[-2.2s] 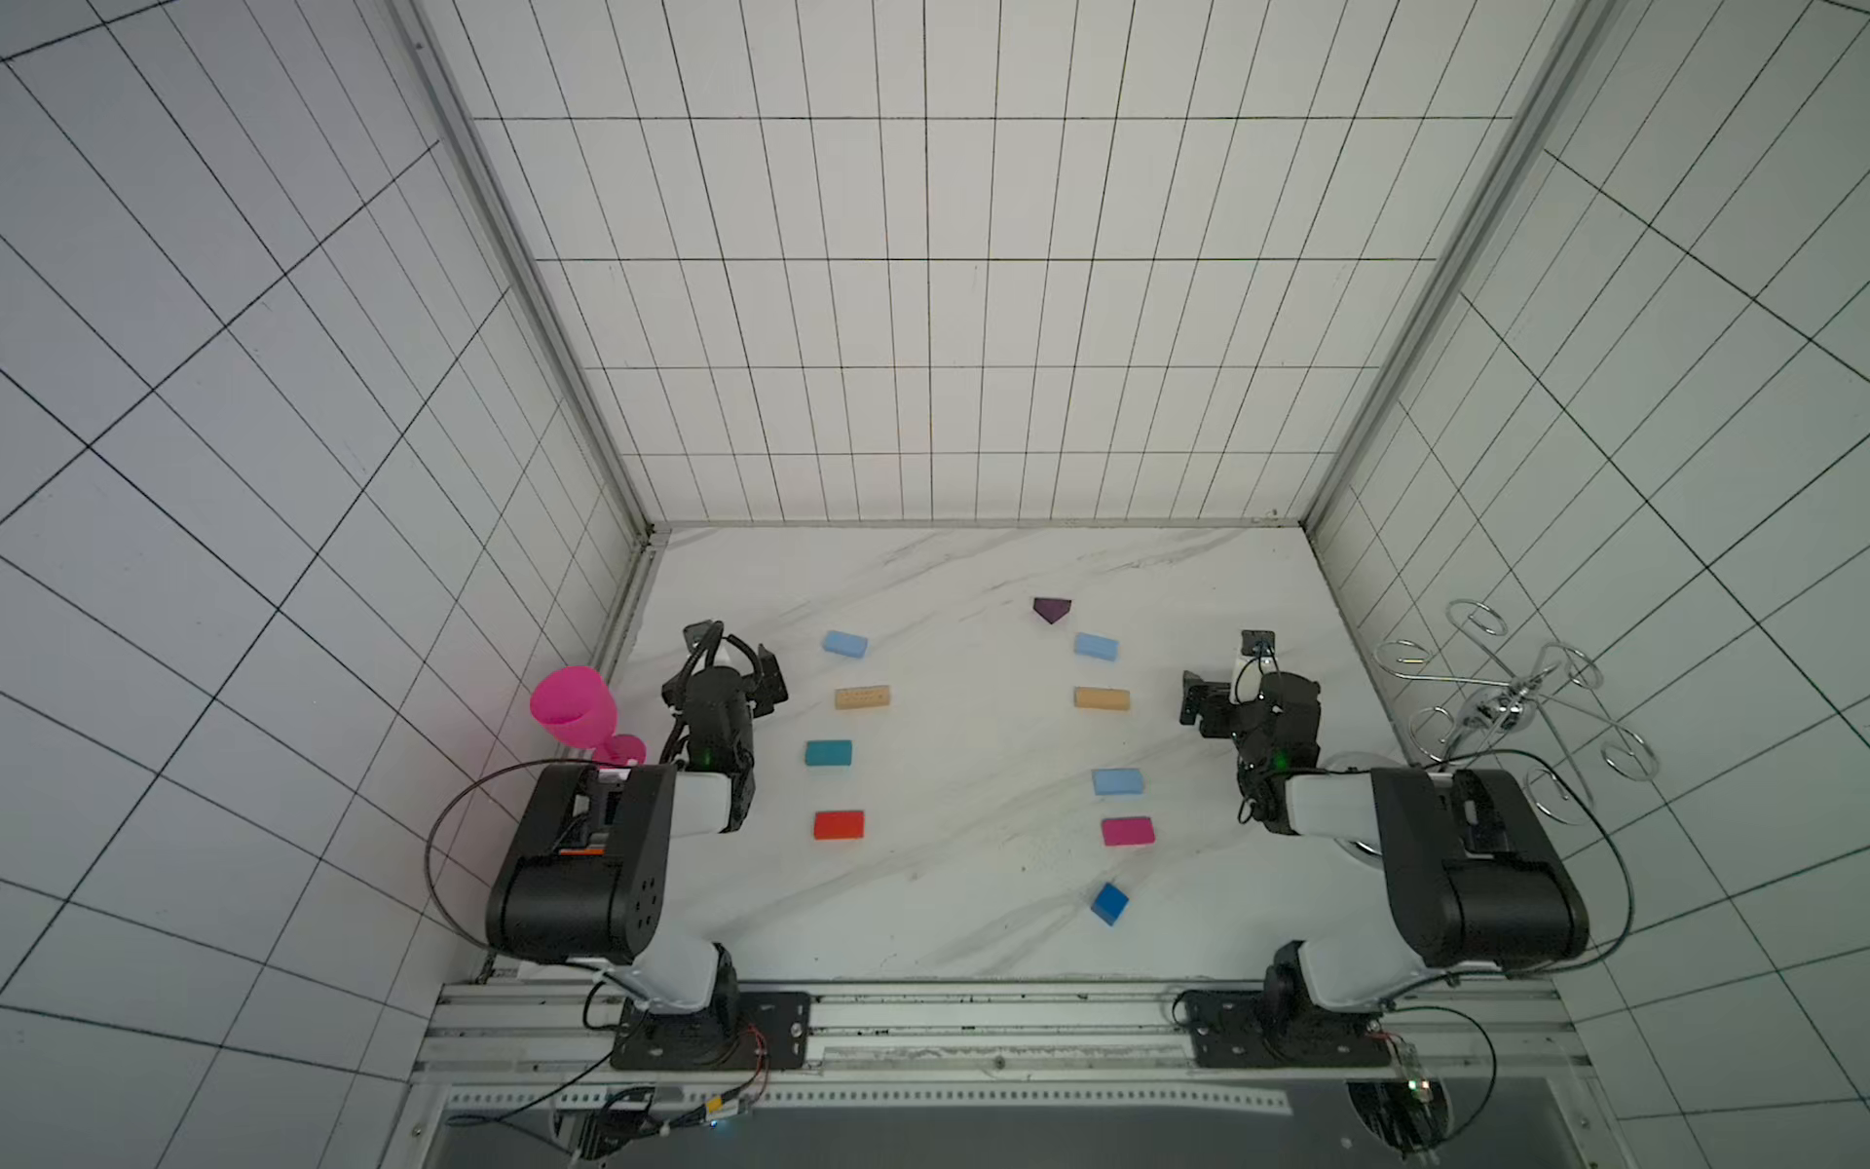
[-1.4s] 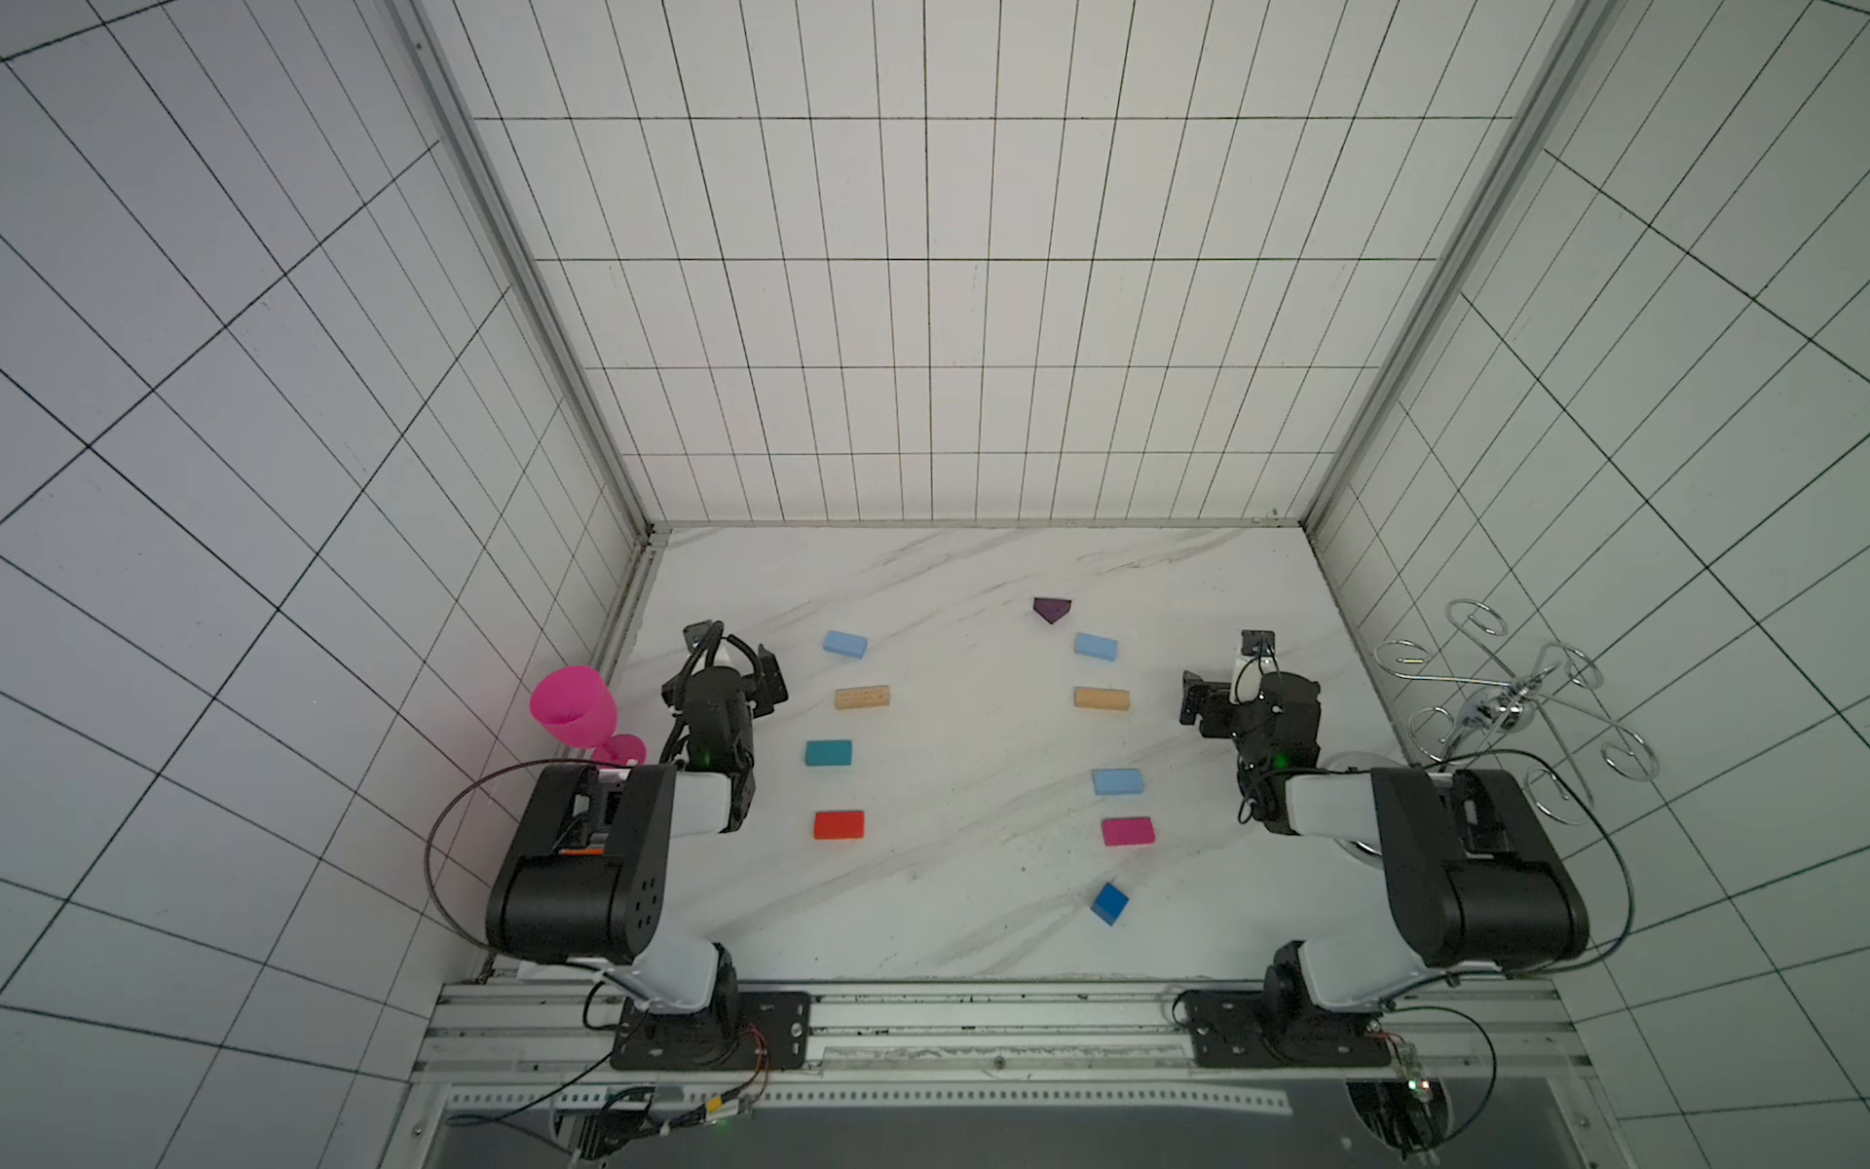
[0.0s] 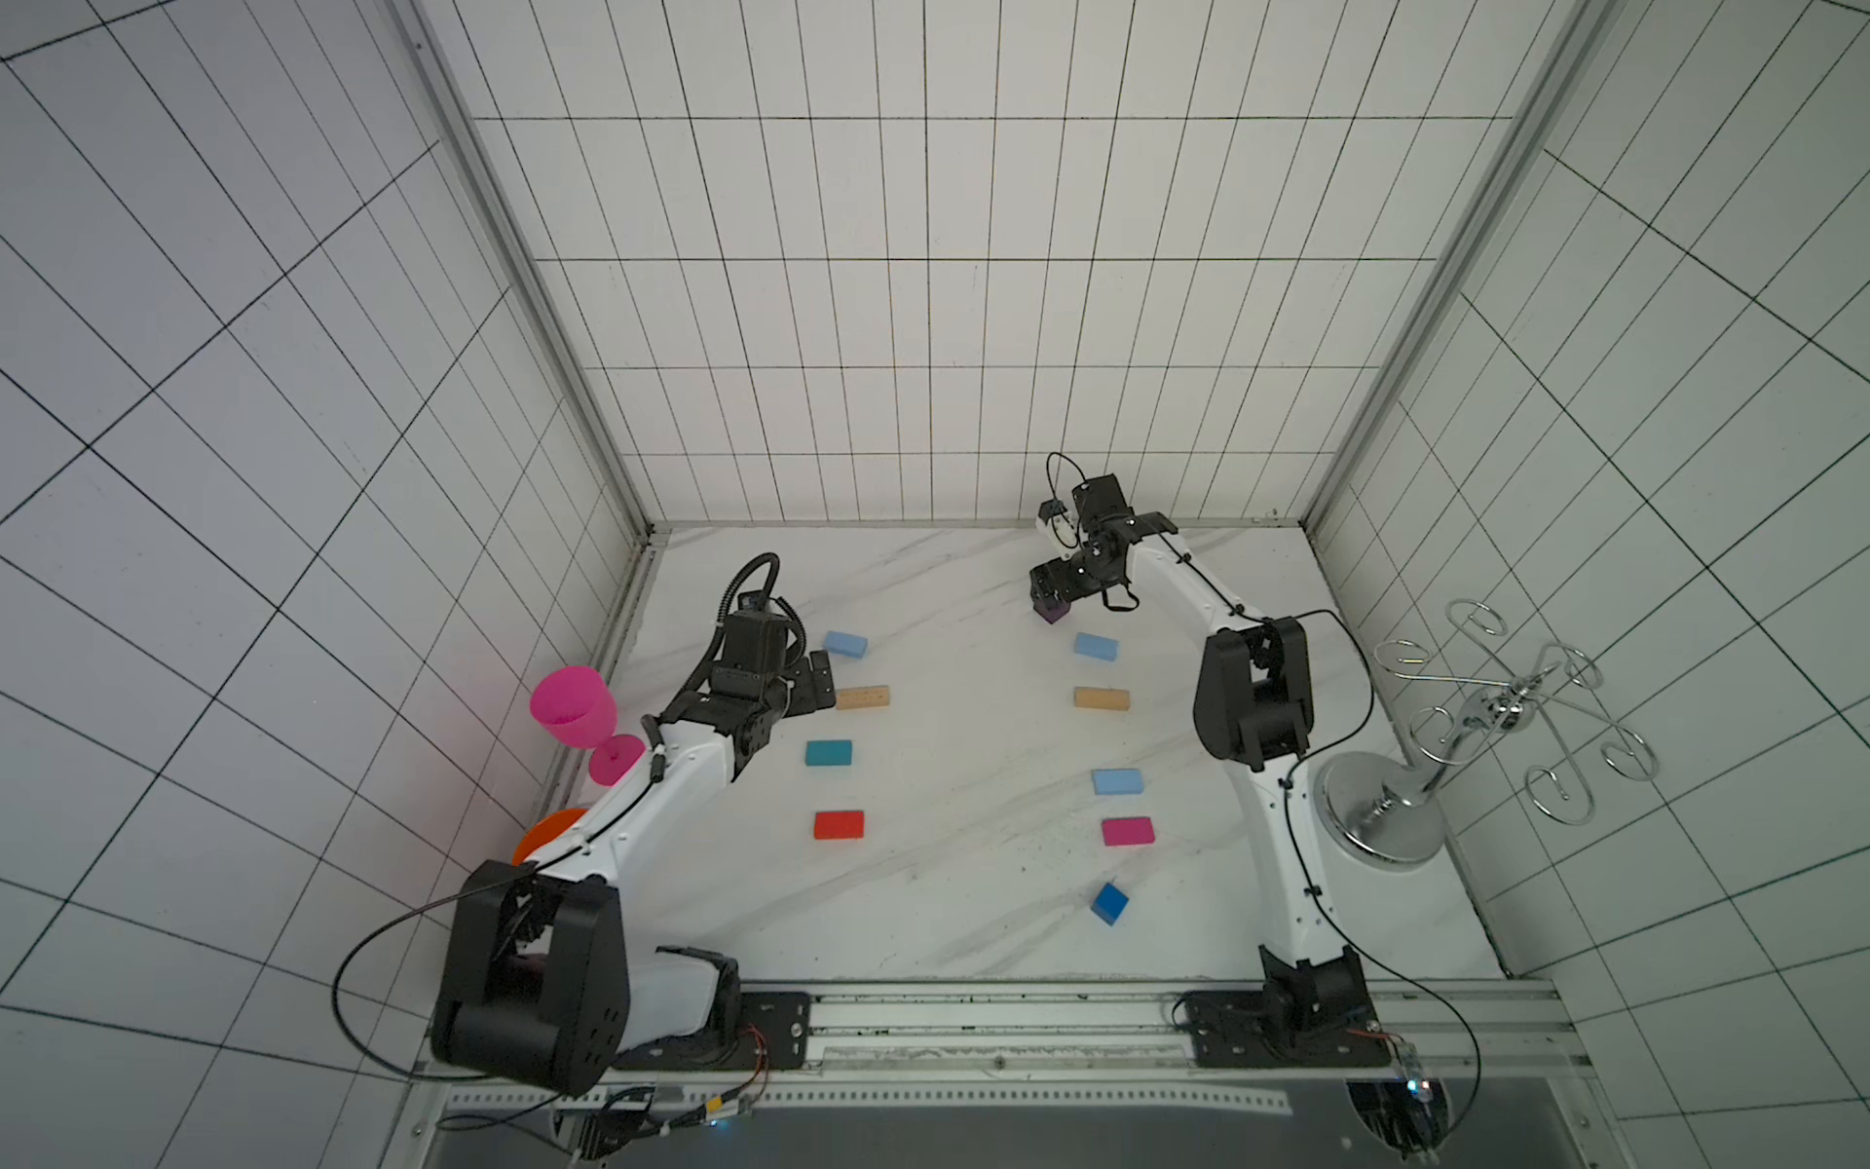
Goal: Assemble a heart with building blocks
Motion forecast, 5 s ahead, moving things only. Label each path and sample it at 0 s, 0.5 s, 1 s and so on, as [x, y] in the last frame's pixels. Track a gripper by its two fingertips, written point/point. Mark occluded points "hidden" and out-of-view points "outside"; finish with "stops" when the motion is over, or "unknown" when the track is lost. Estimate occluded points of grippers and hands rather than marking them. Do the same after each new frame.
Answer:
purple triangular block: [1052, 608] [1052, 608] [1052, 608] [1055, 614] hidden hidden hidden hidden hidden [985, 649] [985, 649]
robot's right gripper: [1033, 595]/[1076, 577] [1037, 606]/[1074, 592] [1037, 606]/[1066, 595] [1043, 616]/[1068, 606] [1033, 622]/[1050, 613] [1001, 640]/[1012, 625] [981, 649]/[991, 634] [980, 656]/[990, 641] [972, 668]/[994, 632] [968, 665]/[996, 627] [1064, 552]/[1129, 556]

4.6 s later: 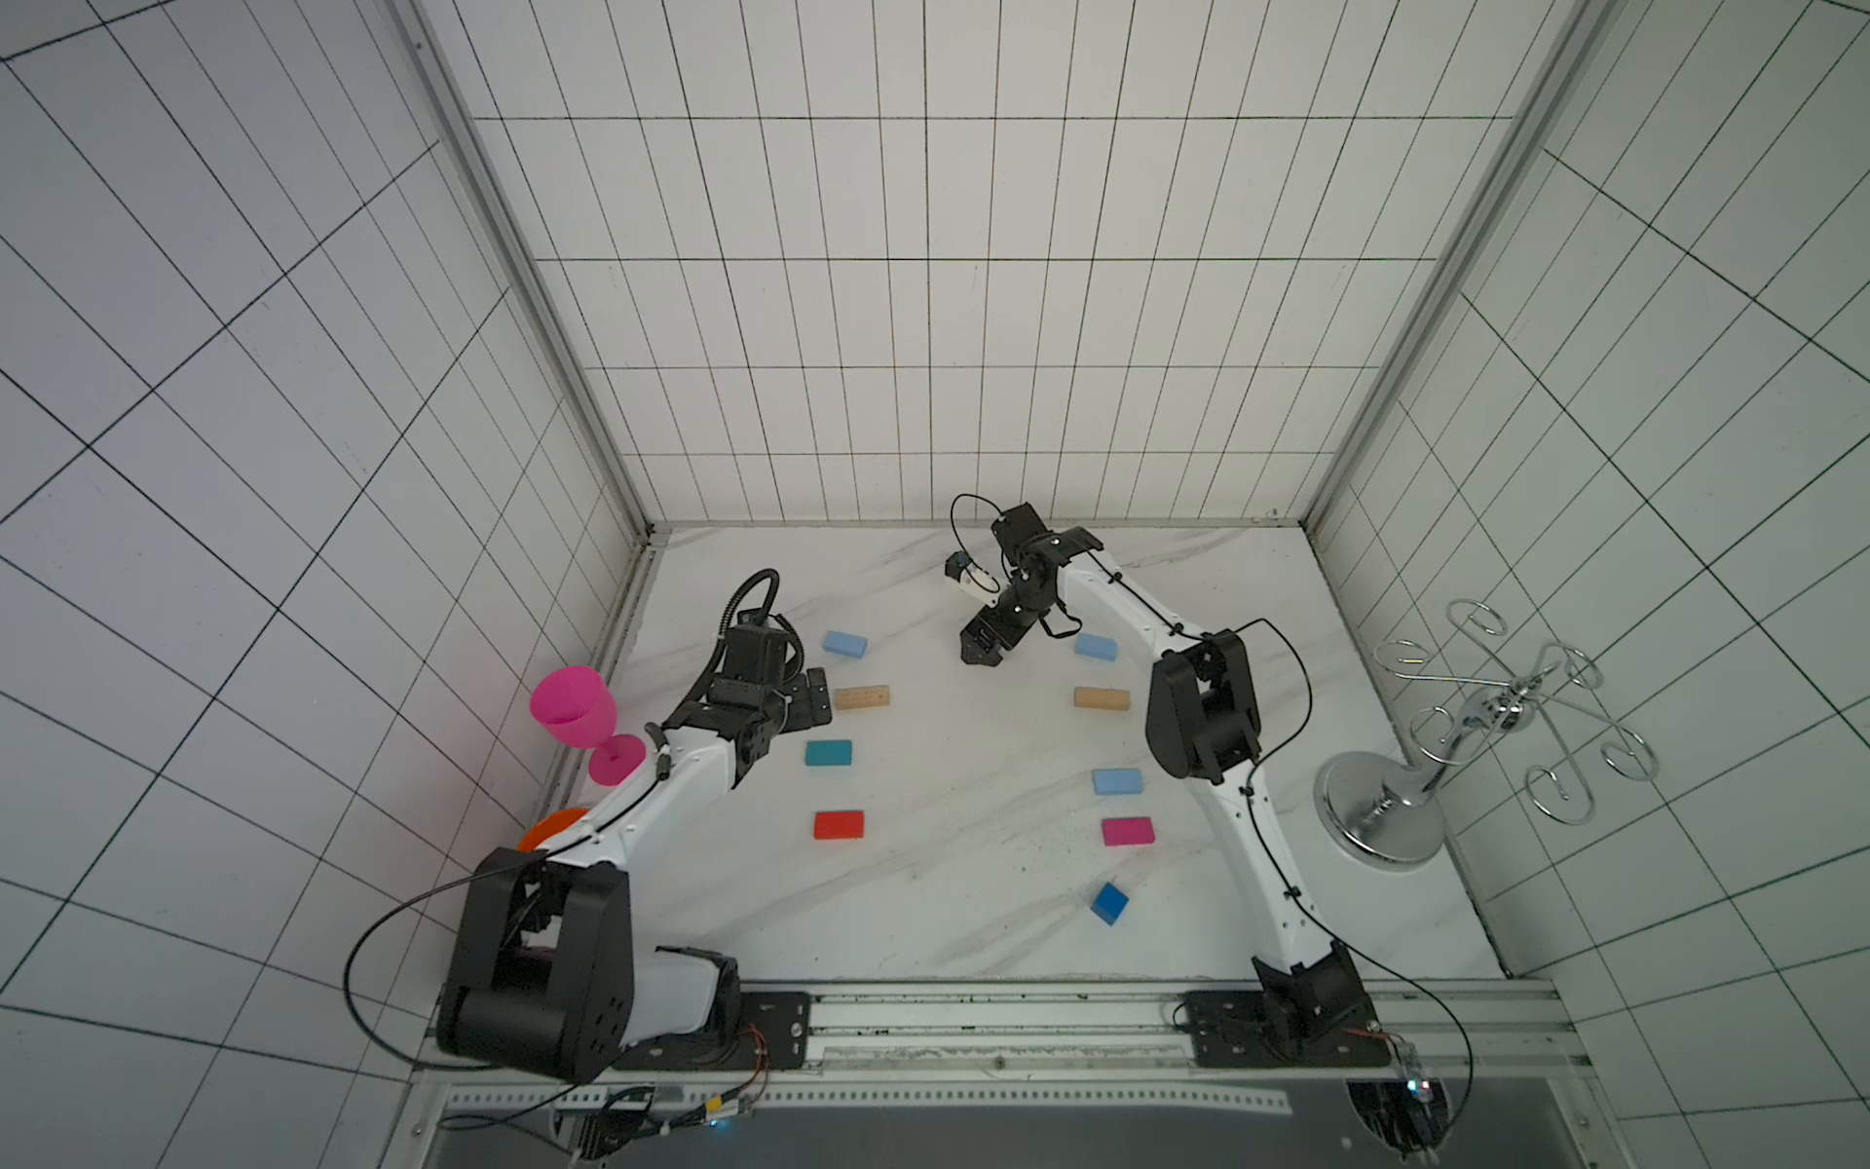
robot's left gripper: [746, 701]/[815, 689] [783, 635]/[848, 630] [828, 628]/[886, 634] [821, 637]/[878, 647] [821, 643]/[877, 653] [822, 643]/[877, 653] [824, 642]/[875, 651] [825, 644]/[874, 653] [831, 649]/[866, 655] [842, 662]/[876, 670] [915, 670]/[946, 689]
robot's right gripper: [967, 655]/[999, 619] [1096, 558]/[1164, 567] [1130, 606]/[1191, 624] [1092, 631]/[1150, 639] [1077, 628]/[1130, 635] [1076, 642]/[1125, 649] [1080, 647]/[1121, 653] [1081, 647]/[1121, 653] [1082, 649]/[1120, 655] [1093, 650]/[1132, 652] [1101, 642]/[1141, 643]

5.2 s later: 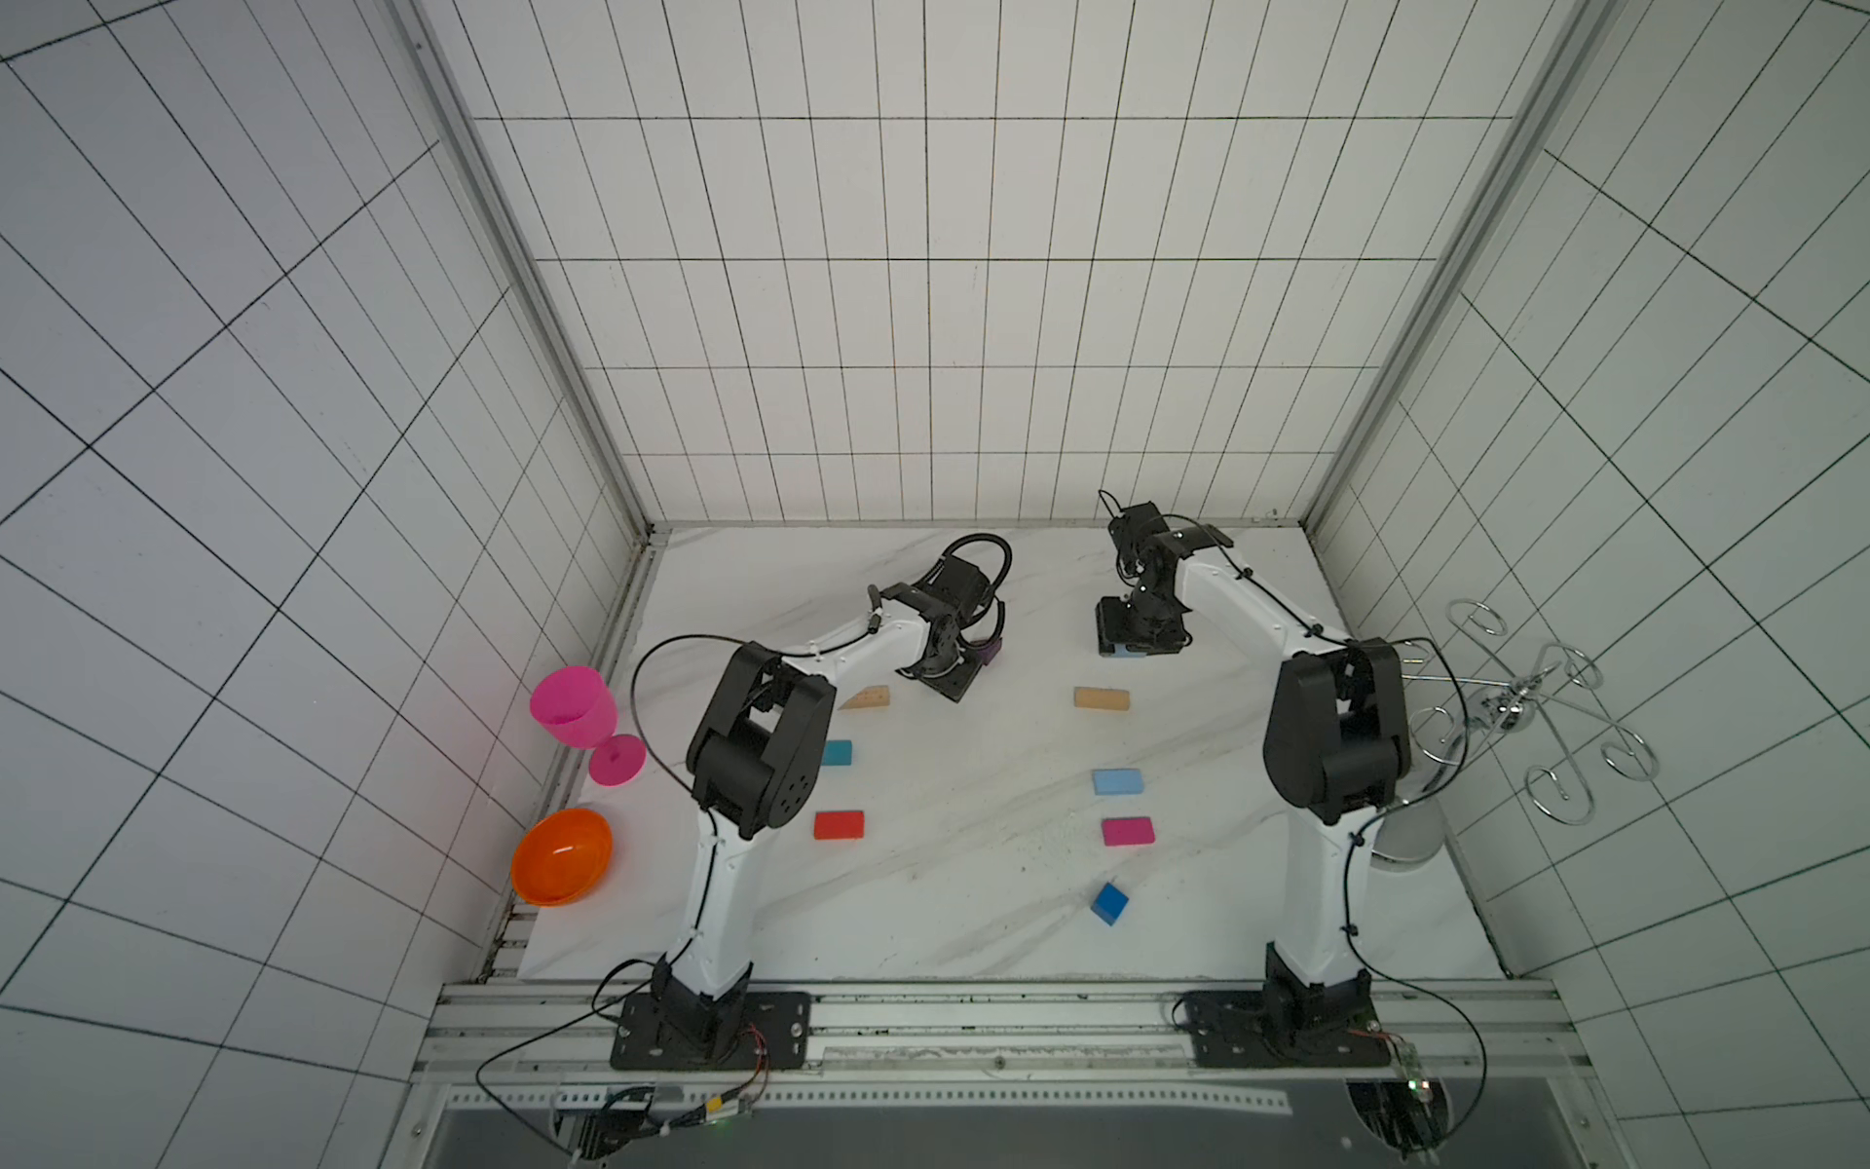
light blue rectangular block: [1128, 646] [1128, 646] [1128, 649] [1126, 649] [1125, 649] [1125, 649] [1125, 649] [1125, 655] [1066, 649] hidden hidden
robot's left gripper: [931, 667]/[962, 686] [939, 671]/[968, 691] [942, 667]/[972, 687] [947, 661]/[976, 680] [945, 657]/[974, 676] [946, 656]/[975, 675] [946, 653]/[978, 674] [934, 643]/[985, 677] [885, 620]/[950, 631] [866, 654]/[930, 660] [854, 664]/[919, 670]
robot's right gripper: [1103, 650]/[1144, 650] [1101, 649]/[1142, 650] [1101, 653]/[1141, 654] [1101, 653]/[1141, 654] [1099, 653]/[1139, 655] [1099, 653]/[1138, 655] [1098, 654]/[1138, 656] [1098, 658]/[1137, 660] [1046, 657]/[1082, 648] [1020, 672]/[1053, 656] [1014, 673]/[1043, 654]

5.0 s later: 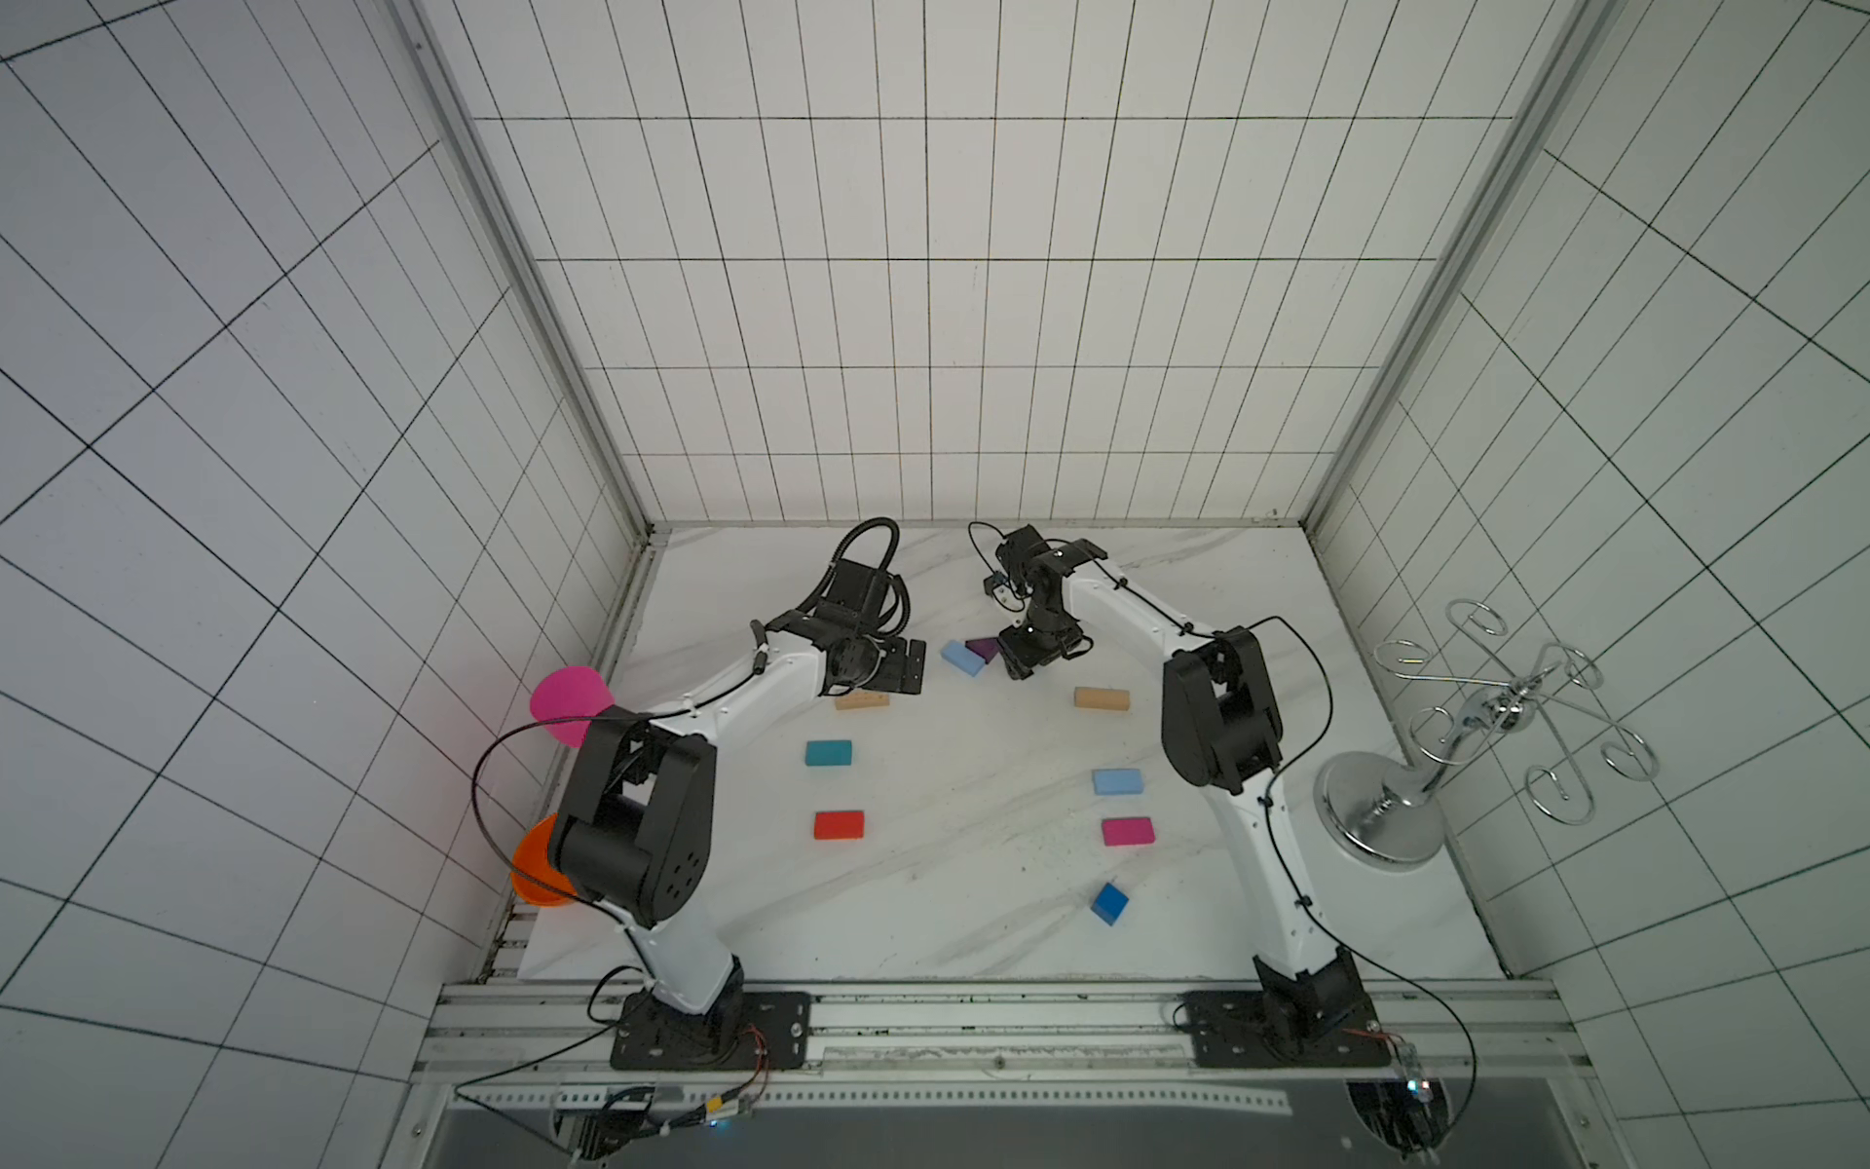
robot's left gripper: [854, 664]/[919, 670] [848, 663]/[913, 668] [848, 663]/[913, 667] [847, 663]/[911, 667] [845, 663]/[910, 667] [844, 664]/[908, 668] [843, 666]/[907, 670] [841, 666]/[906, 670] [829, 664]/[893, 651] [858, 716]/[902, 667] [861, 718]/[891, 669]
robot's right gripper: [1014, 673]/[1043, 654] [1007, 673]/[1035, 654] [1002, 671]/[1030, 651] [1003, 671]/[1029, 650] [1002, 670]/[1028, 648] [1002, 669]/[1028, 647] [1002, 674]/[1036, 646] [996, 679]/[1038, 645] [1044, 670]/[1087, 623] [1108, 705]/[1131, 659] [1100, 719]/[1118, 680]

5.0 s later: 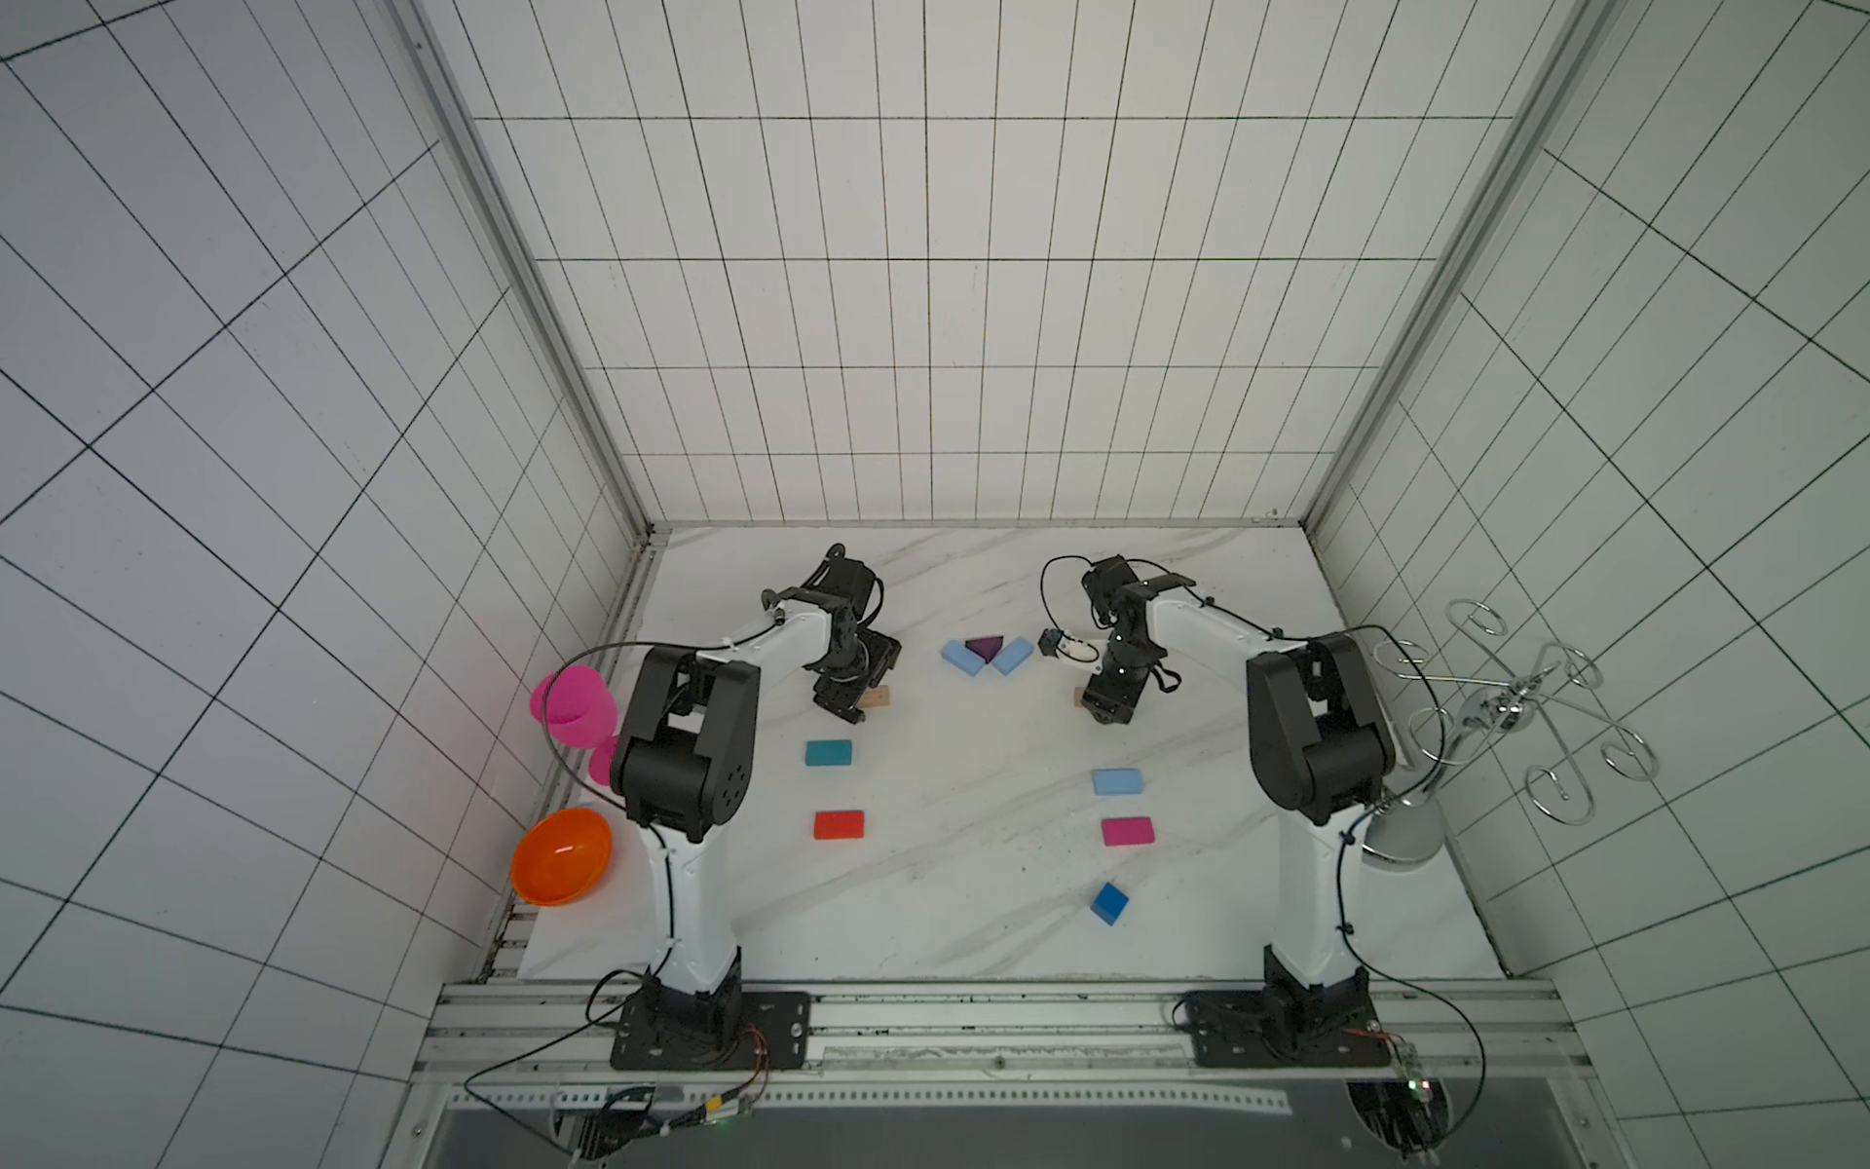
tan wooden block: [862, 696] [868, 684] [868, 680] [872, 688] [885, 694] [909, 696] [921, 688] stops
tan wooden block: [1102, 698] [1102, 698] [1099, 694] [1090, 687] [1080, 675] [1078, 679] [1076, 688] [1069, 680] stops
robot's left gripper: [863, 716]/[891, 670] [874, 693]/[888, 669] [874, 689]/[884, 679] [869, 701]/[883, 699] [885, 703]/[897, 708] [907, 698]/[918, 705] [919, 691]/[929, 697] stops
robot's right gripper: [1100, 719]/[1117, 681] [1097, 720]/[1112, 687] [1101, 707]/[1108, 695] [1082, 692]/[1090, 682] [1072, 681]/[1083, 673] [1075, 688]/[1087, 679] [1073, 702]/[1083, 693] [1064, 691]/[1074, 682] stops

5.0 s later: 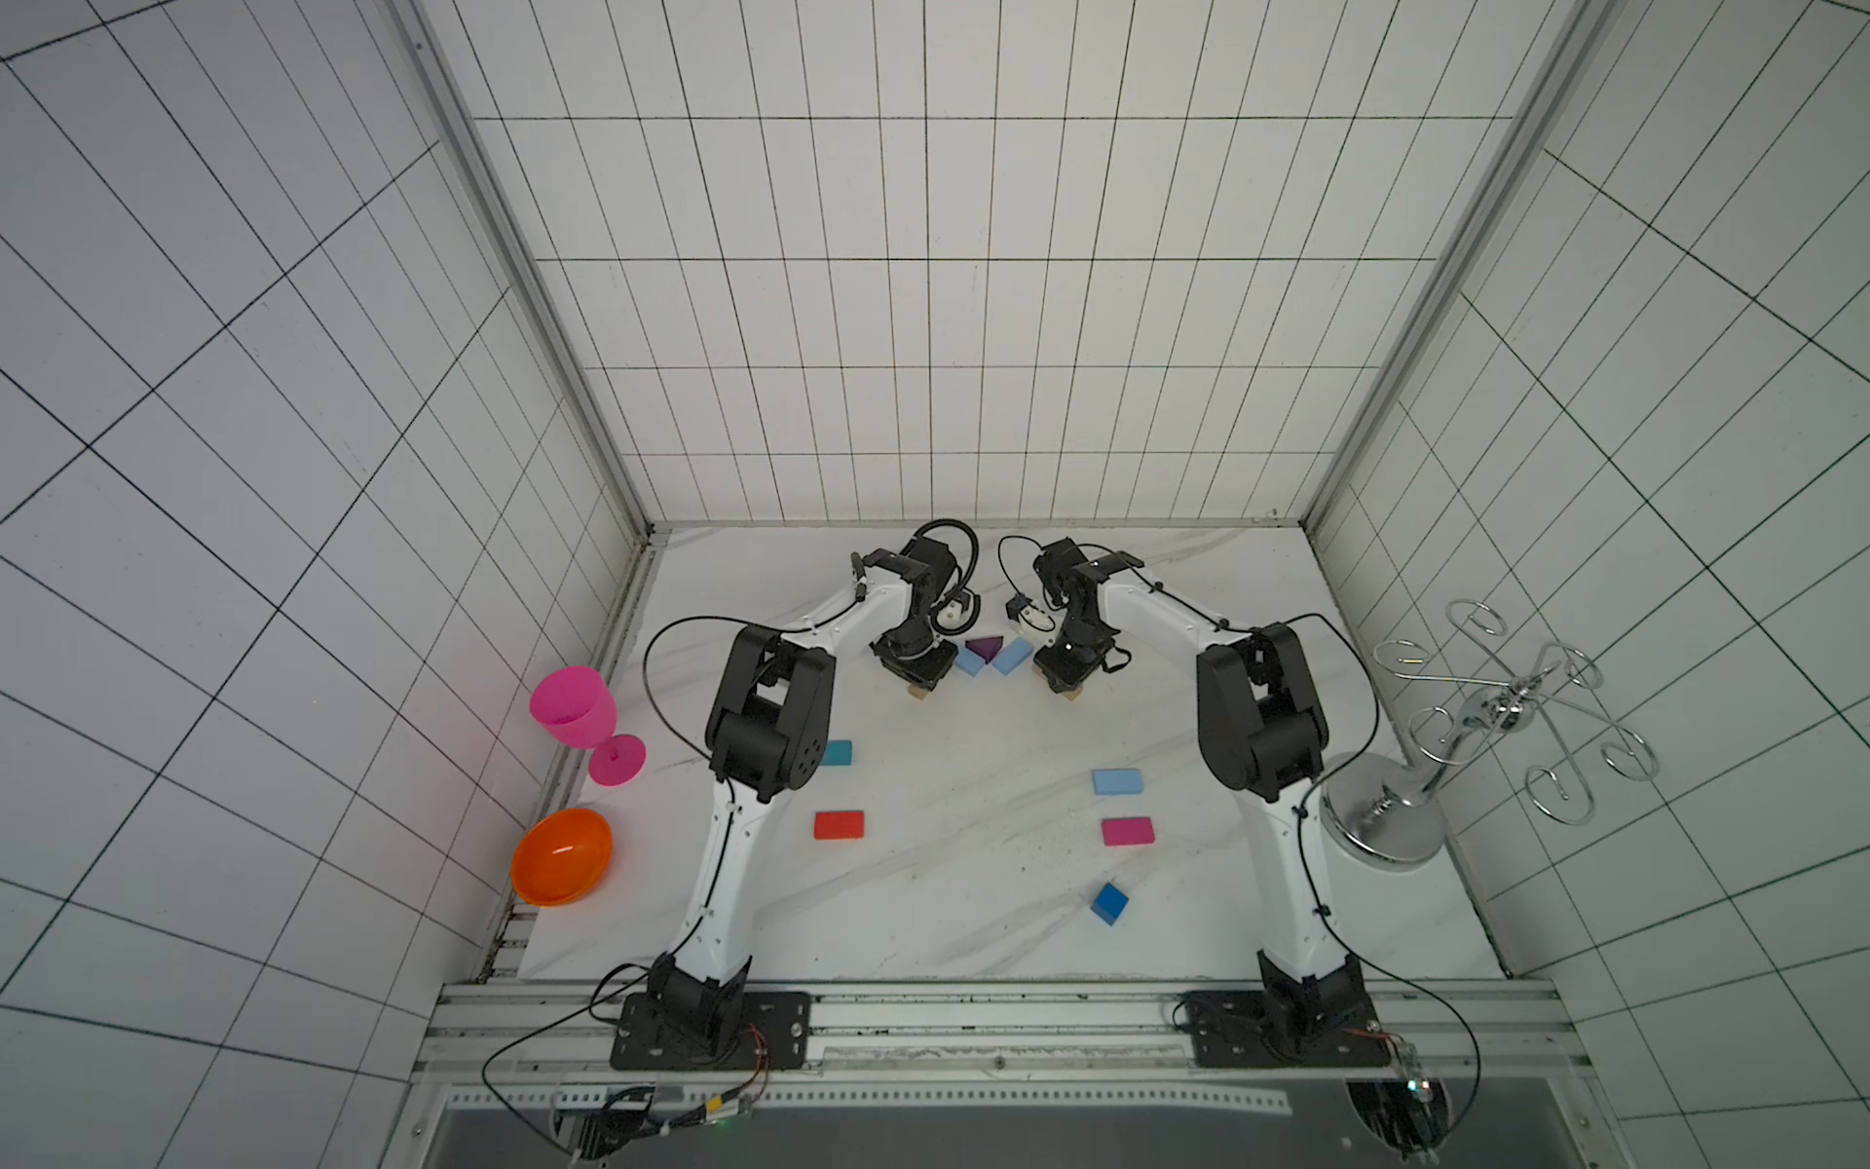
robot's left gripper: [923, 682]/[934, 688] [924, 682]/[935, 688] [924, 682]/[935, 688] [924, 682]/[935, 688] [925, 682]/[935, 687] [930, 681]/[940, 686] [921, 674]/[946, 688] [902, 670]/[942, 691] [836, 620]/[893, 627] [825, 760]/[879, 724] [827, 781]/[864, 727]
robot's right gripper: [1055, 687]/[1064, 678] [1053, 684]/[1062, 675] [1051, 683]/[1060, 674] [1049, 681]/[1059, 672] [1047, 680]/[1057, 671] [1047, 680]/[1057, 671] [1043, 683]/[1061, 668] [1030, 694]/[1072, 657] [1070, 682]/[1118, 640] [1126, 794]/[1155, 737] [1117, 803]/[1136, 747]

